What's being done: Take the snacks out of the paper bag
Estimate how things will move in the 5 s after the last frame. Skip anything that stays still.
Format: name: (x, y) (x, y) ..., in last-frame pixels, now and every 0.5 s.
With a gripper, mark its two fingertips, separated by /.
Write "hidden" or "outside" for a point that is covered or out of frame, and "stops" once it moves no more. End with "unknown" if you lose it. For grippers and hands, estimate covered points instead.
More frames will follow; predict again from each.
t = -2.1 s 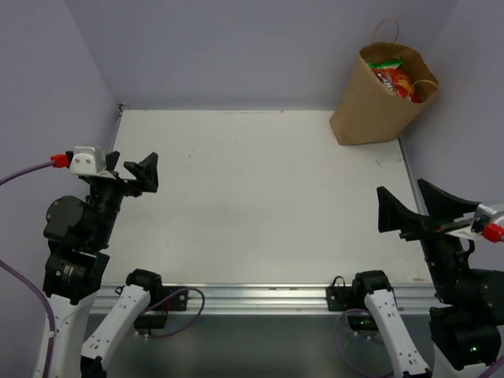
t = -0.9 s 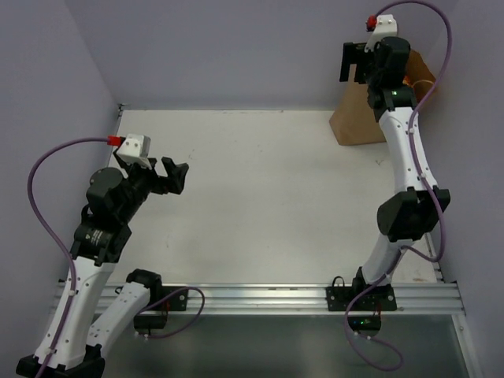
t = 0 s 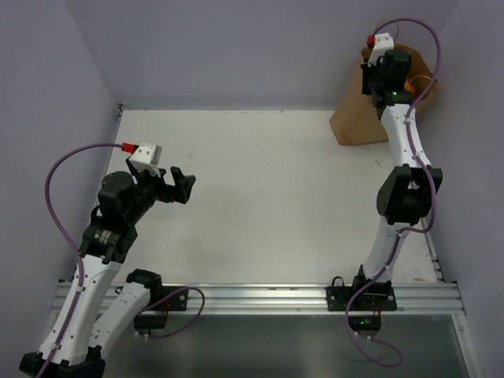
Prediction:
brown paper bag: (382, 95) (370, 110) (329, 149) (317, 161) (317, 161) (317, 161) (316, 161) (304, 156) (298, 159) (301, 170) (303, 181)
red-orange Doritos bag: (396, 84) (384, 99) (337, 134) (323, 148) (324, 148) (324, 148) (323, 147) (307, 141) (297, 153) (298, 172) (304, 182)
green chip bag: hidden hidden (305, 132) (297, 139) (297, 139) (297, 139) (294, 139) (278, 142) (278, 169) (290, 200) (293, 210)
left gripper: (163, 169)/(194, 177) (162, 168)/(193, 176) (157, 162)/(189, 169) (158, 160)/(191, 167) (160, 160)/(191, 167) (161, 162)/(193, 169) (162, 162)/(193, 170) (165, 156)/(196, 166) (193, 143)/(220, 152) (240, 143)/(261, 152) (292, 171)/(307, 183)
right gripper: (364, 91)/(369, 93) (356, 114)/(360, 116) (327, 165)/(332, 170) (329, 179)/(350, 182) (350, 162)/(365, 172) (348, 163)/(358, 172) (348, 163)/(353, 167) (339, 148)/(343, 151) (326, 134)/(330, 137) (320, 134)/(324, 136) (322, 145)/(326, 147)

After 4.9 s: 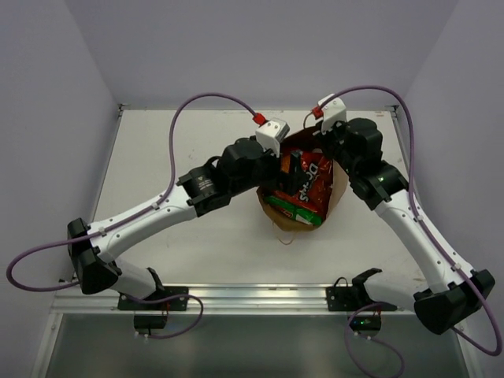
brown paper bag: (302, 180) (307, 189) (308, 192) (309, 193) (312, 187) (312, 188) (311, 191) stops
red-orange Doritos bag: (304, 181) (304, 188) (305, 191) (302, 189) (269, 168) (184, 142) (166, 160) stops
yellow M&M's packet: hidden hidden hidden hidden (324, 179) (324, 179) (322, 182) (322, 182) (322, 182) (324, 186) (307, 182)
green chip bag: (293, 209) (292, 216) (293, 220) (296, 221) (303, 213) (303, 213) (302, 216) stops
left gripper: (290, 169)/(306, 181) (304, 184)/(319, 194) (305, 189)/(316, 197) (298, 189)/(302, 193) (262, 160)/(267, 163) (178, 139)/(184, 141) (167, 150)/(175, 151) (193, 139)/(220, 142) (300, 181)/(317, 193) (309, 175)/(321, 183) (296, 173)/(301, 177)
right gripper: (321, 143)/(325, 146) (325, 154)/(329, 156) (327, 160)/(331, 161) (329, 163)/(333, 164) (335, 161)/(339, 162) (335, 161)/(339, 163) (335, 166)/(339, 168) (335, 166)/(339, 168) (335, 166)/(339, 168) (335, 170)/(339, 171) (336, 171)/(340, 173)

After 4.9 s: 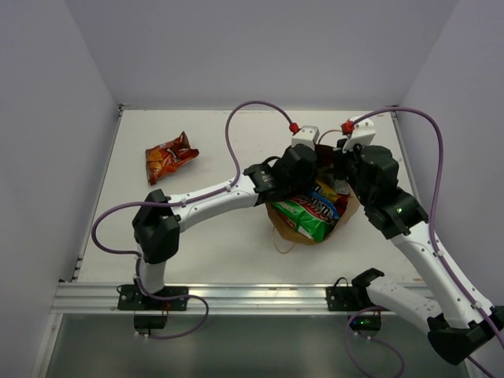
yellow M&M's packet: (323, 187) (264, 168) (218, 162) (207, 196) hidden (207, 197) stops
blue M&M's packet: (321, 205) (321, 205) (321, 206) (321, 206) (321, 206) (322, 206) (324, 207) (324, 206) (313, 196) (219, 169) (173, 211)
left gripper: (313, 178)/(318, 182) (250, 159)/(254, 163) (200, 152)/(208, 155) (190, 181)/(210, 180) (263, 184)/(281, 193) (304, 196)/(319, 207) (309, 193)/(323, 200) (311, 195)/(316, 199) (295, 188)/(300, 192) (199, 165)/(202, 168) (164, 196)/(173, 197)
right gripper: (335, 171)/(339, 172) (336, 172)/(340, 173) (337, 173)/(341, 174) (337, 174)/(341, 176) (337, 174)/(341, 176) (337, 175)/(341, 177) (339, 178)/(343, 179) stops

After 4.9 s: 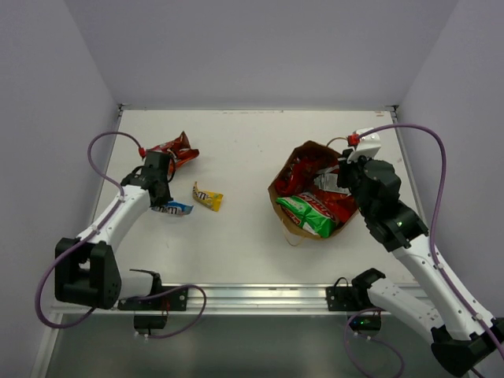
blue M&M's packet: (172, 208) (175, 222) stops
red and white chip bag: (331, 186) (331, 186) (332, 189) (334, 191) (333, 191) (322, 188) (267, 164) (248, 158) (259, 153) (253, 155) (252, 155)
left gripper: (157, 202)/(163, 203) (192, 169)/(213, 172) (251, 172)/(272, 179) (308, 186)/(324, 195) (312, 183)/(325, 191) (302, 176)/(306, 180) (247, 138)/(250, 142) (238, 140)/(242, 142) (240, 142)/(245, 144) (229, 134)/(248, 135) (267, 173)/(285, 185)

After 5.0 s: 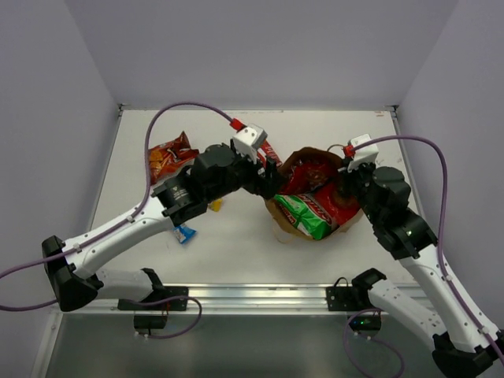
brown paper bag: (313, 195) (313, 198) (311, 201) (311, 201) (314, 204) (316, 203) (315, 200) (322, 191) (327, 186) stops
red snack bag with blue logo: (304, 178) (304, 181) (304, 185) (303, 185) (304, 185) (302, 182) (303, 170) (257, 128) (218, 130) (235, 193) (248, 211)
green chip bag: (303, 215) (304, 220) (306, 224) (308, 224) (308, 225) (305, 223) (304, 213) (310, 191) (315, 180) (316, 180) (313, 186)
plain red snack pouch: (336, 203) (335, 206) (335, 208) (335, 208) (335, 209) (331, 212) (328, 210) (331, 199) stops
left gripper: (267, 173)/(285, 185) (290, 181)/(307, 190) (307, 185)/(324, 192) (306, 183)/(316, 188) (303, 185)/(309, 189) (294, 182)/(299, 186) (289, 162)/(294, 166) (241, 120)/(247, 123) (206, 124)/(211, 126) (235, 180)/(240, 183) (245, 196)/(258, 185)
right gripper: (342, 183)/(346, 185) (342, 185)/(346, 186) (342, 186)/(345, 188) (341, 188)/(344, 189) (342, 189)/(346, 190) (344, 188)/(348, 190) (345, 185)/(349, 187) (349, 183)/(353, 184) (353, 184)/(357, 185) stops

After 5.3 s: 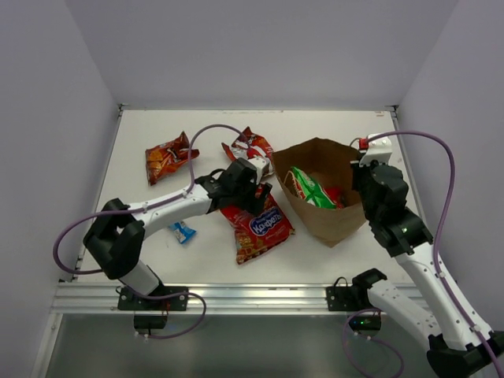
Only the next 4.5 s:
brown paper bag: (324, 190) (323, 185) (323, 182) (324, 187) (325, 192) (325, 191) (325, 187) (330, 182) stops
green chip bag: (311, 190) (315, 200) (322, 200) (324, 207) (324, 212) (323, 209) (322, 203) (320, 188) (301, 149) (211, 80)
plain red snack pouch: (332, 198) (338, 196) (341, 191) (341, 193) (342, 196) (343, 195) (343, 194) (340, 196) (337, 202) (337, 202)
left gripper: (252, 206)/(270, 187) (247, 182)/(265, 182) (285, 200)/(303, 187) (305, 201)/(320, 196) (312, 211)/(323, 200) (311, 209)/(320, 201) (306, 196)/(311, 193) (303, 180)/(307, 176) (283, 142)/(287, 137) (204, 88)/(208, 83)
right gripper: (354, 183)/(358, 185) (350, 173)/(354, 174) (350, 174)/(354, 176) (351, 177)/(355, 179) (352, 180)/(356, 182) stops

